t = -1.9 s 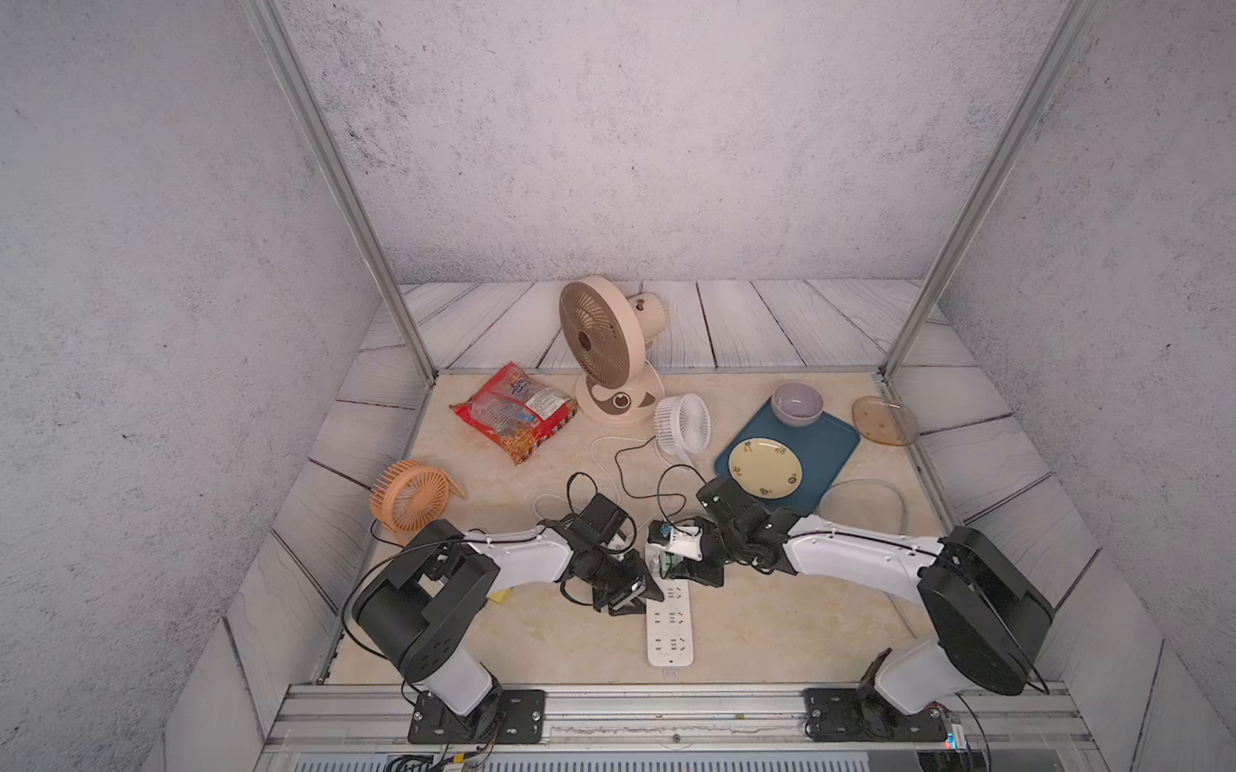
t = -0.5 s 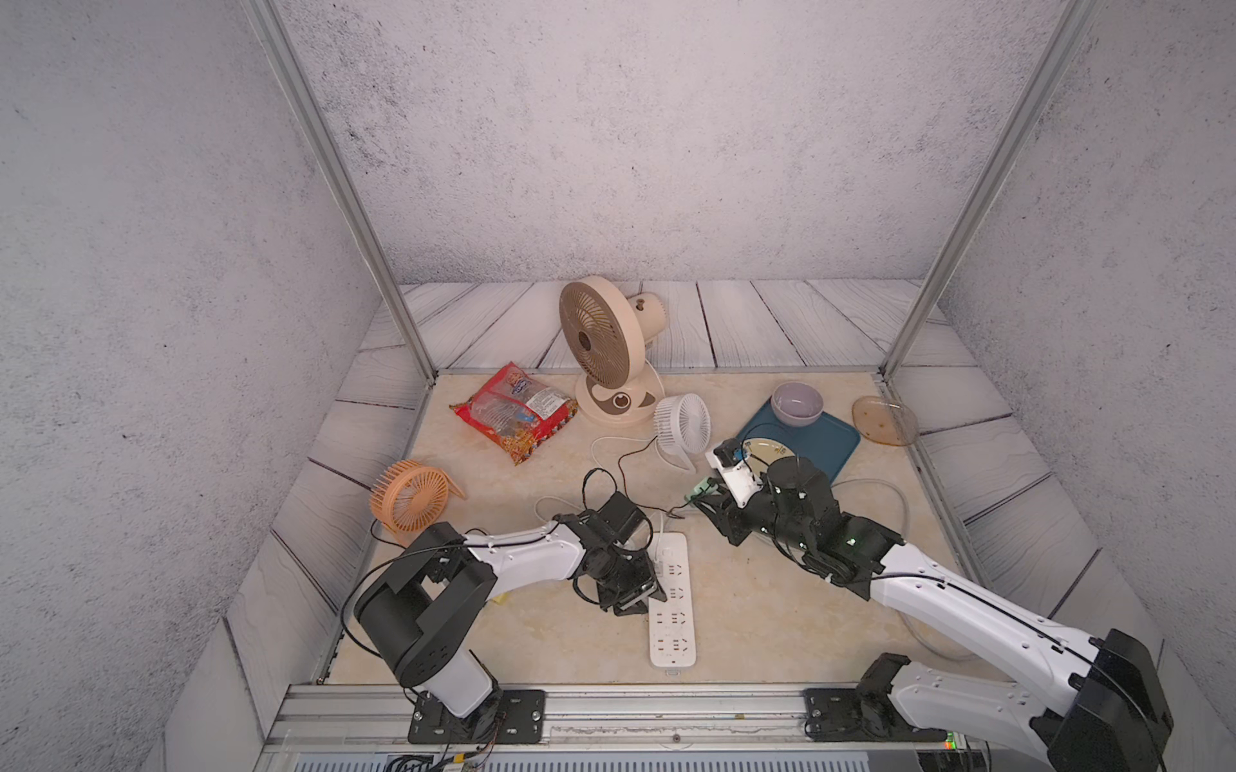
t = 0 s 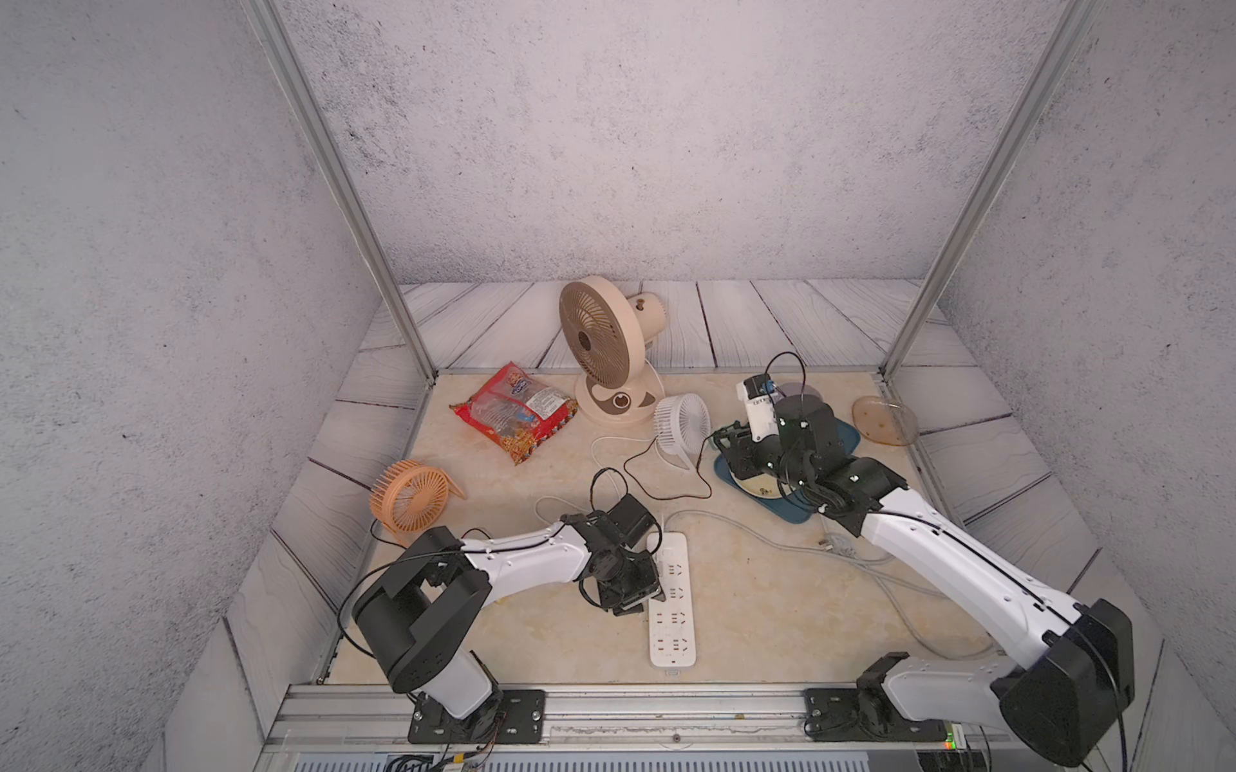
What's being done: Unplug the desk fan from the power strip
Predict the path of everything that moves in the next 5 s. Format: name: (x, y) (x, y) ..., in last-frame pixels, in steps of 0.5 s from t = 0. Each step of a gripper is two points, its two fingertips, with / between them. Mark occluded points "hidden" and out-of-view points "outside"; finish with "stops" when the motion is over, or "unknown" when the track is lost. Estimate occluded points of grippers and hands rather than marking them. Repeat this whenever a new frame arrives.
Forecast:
white power strip: (670, 600) (645, 595) (630, 593) stops
green plug adapter: (724, 438) (686, 456) (659, 479) stops
white fan plug: (659, 565) (643, 561) (633, 558) stops
robot's left gripper: (637, 611)/(658, 601) (565, 571)/(594, 563) (519, 565)/(551, 551) (503, 576)/(537, 562) (566, 553)/(609, 552) (604, 550)/(637, 554) (621, 547)/(645, 548) (627, 552)/(642, 552) stops
robot's right gripper: (717, 437)/(736, 432) (678, 442)/(695, 437) (654, 475)/(670, 472) (654, 480)/(685, 476) (683, 480)/(716, 479) (680, 535)/(709, 550) (654, 564)/(676, 579) (647, 565)/(664, 580) (645, 573)/(661, 587) stops

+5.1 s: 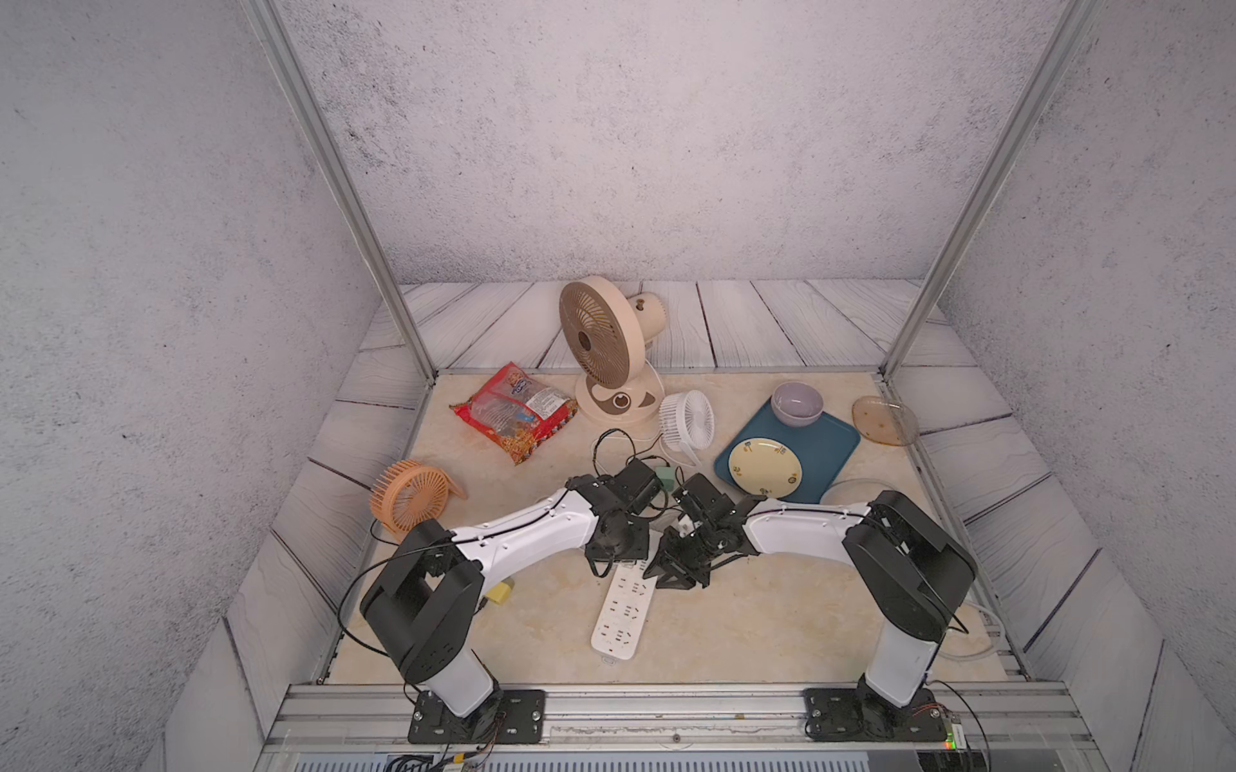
white fan plug: (631, 558) (628, 559) (628, 561) (628, 564) (627, 564) (624, 563) (617, 561) (614, 559) (612, 554) (595, 536) (577, 502)
robot's left gripper: (627, 555)/(633, 555) (627, 556)/(633, 555) (623, 560)/(629, 559) (623, 560)/(629, 560) (623, 561)/(629, 560) (620, 563)/(626, 562) (611, 562)/(617, 561) (608, 562)/(614, 561) (610, 551)/(616, 550) (602, 539)/(608, 538) (557, 487)/(563, 484)
robot's right gripper: (645, 577)/(657, 586) (646, 580)/(656, 587) (651, 576)/(667, 585) (669, 565)/(688, 563) (644, 594)/(656, 570) (642, 597)/(652, 570) (629, 596)/(638, 569) (624, 596)/(633, 569) (616, 593)/(625, 566) (614, 593)/(624, 566) (630, 562)/(650, 533)

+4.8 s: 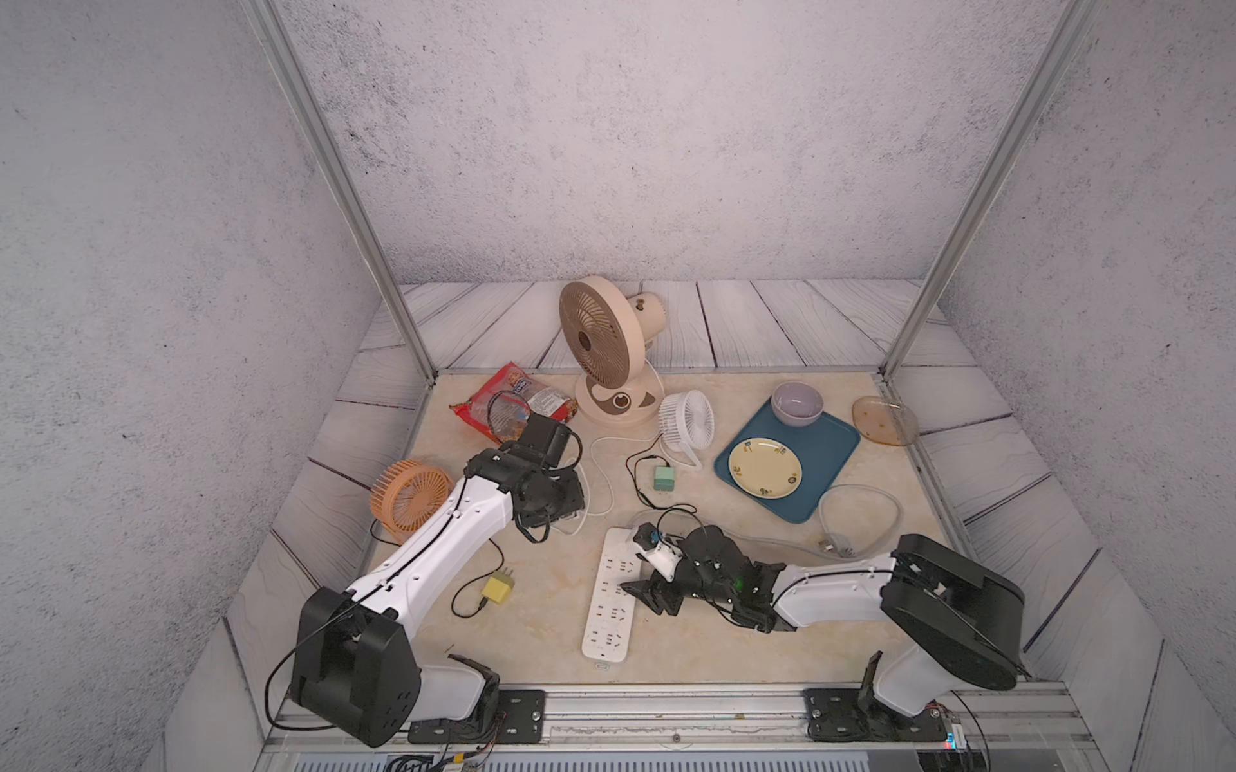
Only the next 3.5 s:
white fan plug: (572, 515) (585, 483) (597, 457) (614, 461) stops
robot's left gripper: (567, 509)/(573, 507) (579, 452)/(584, 450) (582, 454)/(605, 444) (538, 431)/(583, 415) (447, 490)/(499, 471) (453, 493)/(501, 482) (466, 474)/(512, 469) unknown
robot's right gripper: (622, 586)/(637, 557) (665, 539)/(694, 515) (748, 524)/(788, 513) (788, 503)/(836, 502) (829, 486)/(876, 497) (828, 472)/(875, 481) (807, 479)/(851, 481) unknown

